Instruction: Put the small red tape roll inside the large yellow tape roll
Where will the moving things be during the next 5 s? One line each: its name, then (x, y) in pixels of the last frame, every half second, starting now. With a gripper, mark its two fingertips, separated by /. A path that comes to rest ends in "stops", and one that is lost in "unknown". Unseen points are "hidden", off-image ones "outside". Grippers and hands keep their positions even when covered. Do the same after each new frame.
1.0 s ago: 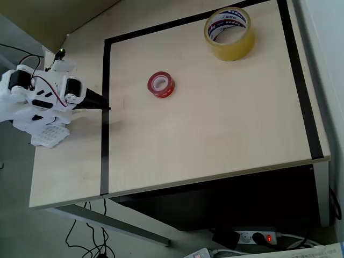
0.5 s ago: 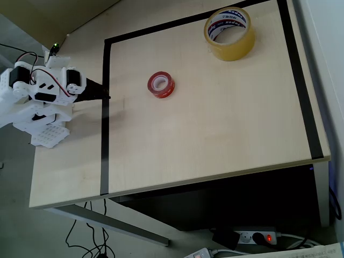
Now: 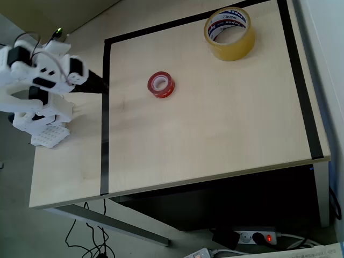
small red tape roll: (161, 84) (161, 84) (161, 84) (161, 84) (156, 92) (165, 83) (174, 25) (195, 39) (206, 47) (205, 67) (169, 89)
gripper: (108, 90)/(109, 89) (111, 90)/(131, 74) (130, 100)/(152, 84) (140, 102)/(162, 86) (150, 103)/(154, 101) (161, 93)/(165, 90) (178, 39)/(180, 35) (197, 50)/(199, 46) (207, 39)/(208, 35) (215, 66)/(216, 63) (170, 103)/(172, 100)

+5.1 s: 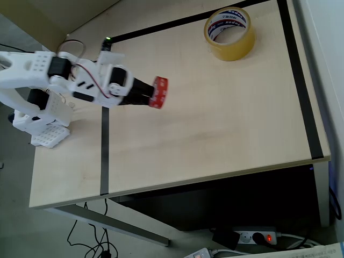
small red tape roll: (159, 92) (160, 81) (195, 38) (203, 25) (211, 12) (220, 21) (232, 33) stops
gripper: (161, 103)/(163, 100) (161, 92)/(163, 89) (198, 51)/(200, 46) (212, 12)/(213, 7) (213, 25)/(215, 21) (208, 29)/(213, 19) (198, 45)/(199, 44) (145, 78)/(145, 78) (136, 87)/(136, 87) (119, 90)/(119, 90) (118, 98)/(118, 98)

